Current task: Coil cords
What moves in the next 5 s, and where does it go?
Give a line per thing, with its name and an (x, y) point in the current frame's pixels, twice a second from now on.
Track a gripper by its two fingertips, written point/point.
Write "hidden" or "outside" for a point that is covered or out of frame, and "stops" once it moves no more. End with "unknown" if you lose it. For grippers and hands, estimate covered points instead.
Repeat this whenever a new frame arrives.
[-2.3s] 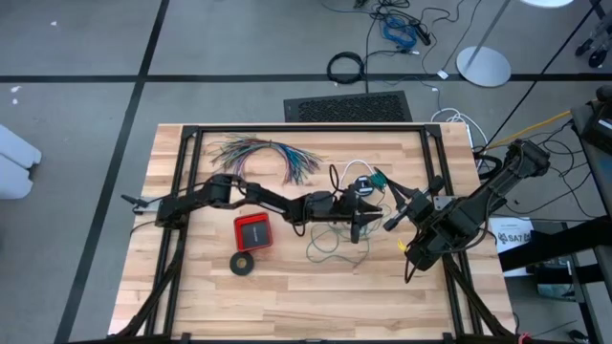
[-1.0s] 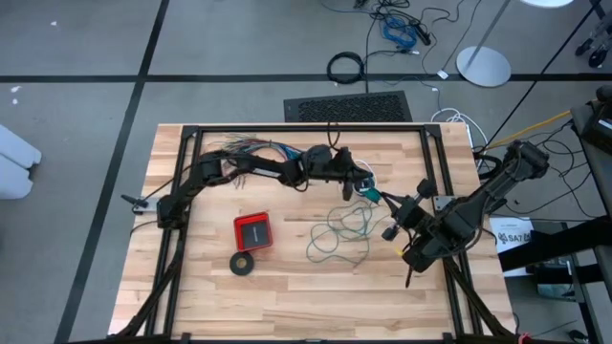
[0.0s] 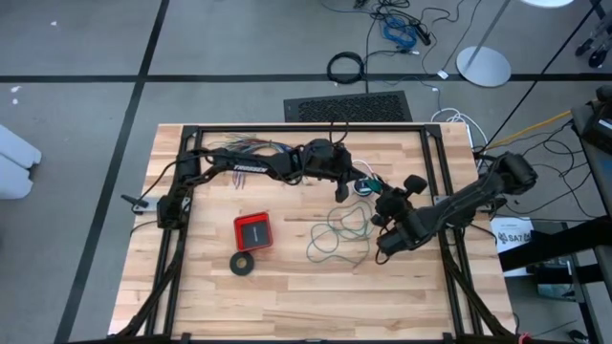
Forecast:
green wire spool: (375, 185) (373, 180) (373, 173) (370, 170) (370, 167) (373, 166) (376, 169) (379, 175) stops
robot's left gripper: (365, 177)/(365, 177) (368, 170)/(368, 170) (363, 181)/(363, 181) (371, 191)/(371, 191) (374, 190)/(374, 191) (374, 190)/(375, 194) (382, 198)/(382, 205) (378, 206)/(377, 214) (376, 211)/(375, 218) (375, 216)/(373, 221) (371, 215)/(369, 220)
robot's right gripper: (384, 183)/(384, 183) (382, 179)/(382, 179) (383, 172)/(383, 172) (380, 168)/(380, 168) (379, 169)/(379, 169) (383, 167)/(383, 167) (387, 170)/(387, 170) (390, 176)/(390, 176) stops

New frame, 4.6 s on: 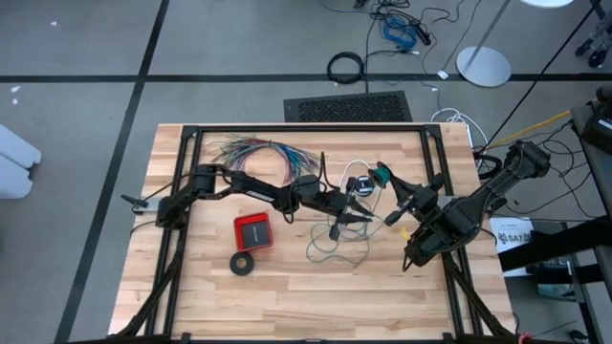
green wire spool: (380, 176) (380, 176) (380, 176) (380, 178) (380, 183) (377, 187) (375, 191) (375, 192) (375, 194) (375, 191) (375, 188)
robot's left gripper: (374, 217)/(372, 222) (370, 216)/(368, 221) (373, 210)/(373, 211) (384, 206)/(384, 207) (377, 211)/(377, 211) (367, 217)/(367, 217) (367, 219)/(367, 219) (357, 201)/(357, 201) (342, 177)/(342, 177) (345, 170)/(345, 170) (344, 170)/(344, 170)
robot's right gripper: (391, 176)/(391, 176) (392, 176)/(392, 176) (391, 176)/(391, 176) (391, 177)/(391, 177) (390, 183)/(390, 183) (388, 188)/(388, 188) (383, 189)/(383, 189) (384, 190)/(384, 190) (384, 190)/(384, 190) (382, 192)/(382, 192) (380, 187)/(380, 187)

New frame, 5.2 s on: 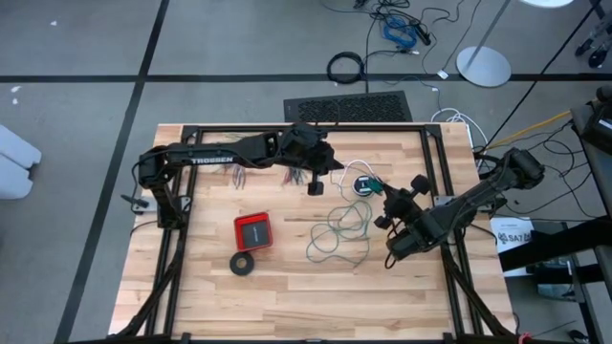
green wire spool: (375, 186) (370, 183) (366, 180) (363, 177) (364, 177) (365, 177) (366, 177) (367, 179) (369, 182) (373, 188) (373, 198)
robot's left gripper: (342, 167)/(342, 167) (350, 181)/(350, 181) (363, 205)/(363, 205) (368, 210)/(368, 210) (363, 212)/(363, 212) (359, 209)/(359, 209) (373, 207)/(373, 207) (375, 200)/(375, 200) (375, 191)/(375, 191) (373, 188)/(373, 191) (368, 186)/(367, 190)
robot's right gripper: (384, 184)/(384, 184) (381, 179)/(381, 179) (373, 177)/(373, 177) (372, 174)/(372, 174) (373, 178)/(373, 178) (376, 177)/(376, 177) (374, 178)/(374, 178) (378, 178)/(378, 178) (380, 182)/(380, 182) (385, 187)/(385, 187) (383, 195)/(383, 195)

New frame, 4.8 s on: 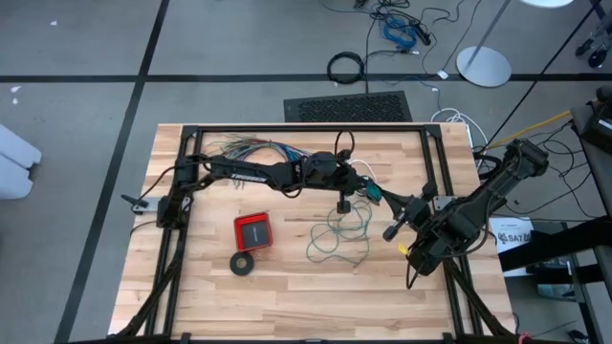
green wire spool: (373, 193) (373, 206) (375, 209) (375, 212) (374, 220) (373, 225) (373, 226) (372, 218) (371, 209) (369, 201) (372, 191)
robot's left gripper: (370, 184)/(370, 187) (364, 186)/(364, 189) (359, 191)/(359, 191) (357, 198)/(357, 198) (359, 202)/(359, 202) (359, 208)/(359, 208) (359, 209)/(359, 209) (361, 207)/(361, 207) (363, 211)/(363, 211) (368, 209)/(368, 209) (370, 207)/(370, 209)
robot's right gripper: (383, 191)/(383, 191) (382, 203)/(382, 203) (384, 204)/(384, 204) (383, 210)/(383, 210) (382, 218)/(382, 218) (382, 225)/(382, 225) (383, 228)/(383, 228) (382, 225)/(382, 225) (379, 212)/(379, 212) (377, 201)/(377, 201) (376, 193)/(376, 193)

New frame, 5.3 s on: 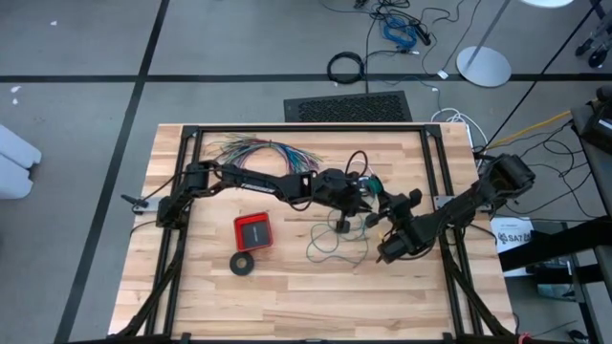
green wire spool: (374, 185) (376, 185) (378, 184) (380, 183) (384, 179) (390, 178) (393, 179) (390, 184) (385, 193) (381, 199) (379, 203)
robot's left gripper: (372, 209)/(371, 212) (377, 211)/(377, 214) (383, 208)/(382, 211) (383, 209)/(383, 212) (382, 203)/(382, 206) (377, 198)/(376, 201) (377, 199)/(377, 202) (379, 205)/(378, 207) (376, 198)/(376, 199) (368, 180)/(368, 180) (357, 169)/(357, 169)
robot's right gripper: (377, 188)/(377, 188) (379, 183)/(379, 183) (381, 183)/(381, 183) (379, 184)/(379, 184) (384, 180)/(384, 180) (389, 182)/(389, 182) (393, 180)/(393, 180) (393, 180)/(393, 180) (390, 187)/(390, 187) (382, 202)/(382, 202) (386, 206)/(386, 206)

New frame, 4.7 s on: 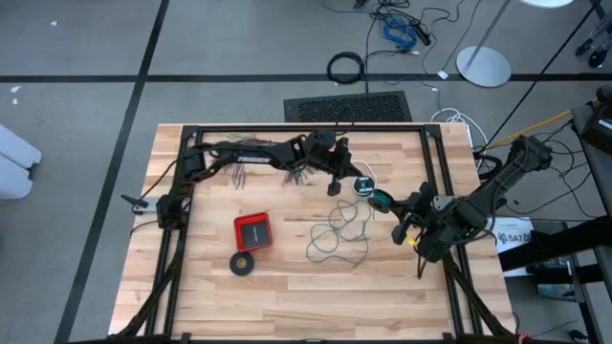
green wire spool: (381, 201) (377, 204) (375, 197) (374, 183) (366, 182) (366, 178) (373, 177) (383, 181) (388, 187) stops
robot's left gripper: (362, 175)/(362, 175) (357, 169)/(357, 169) (359, 181)/(359, 181) (364, 202)/(364, 202) (369, 201)/(369, 201) (370, 200)/(370, 200) (374, 193)/(374, 195) (372, 194)/(372, 196) (368, 190)/(367, 192) (363, 201)/(361, 206) (372, 210)/(369, 219)
robot's right gripper: (385, 202)/(385, 202) (385, 207)/(385, 207) (386, 198)/(386, 198) (384, 181)/(384, 181) (375, 181)/(375, 181) (374, 177)/(374, 177) (377, 177)/(377, 177) (385, 181)/(385, 181) (391, 188)/(391, 188) stops

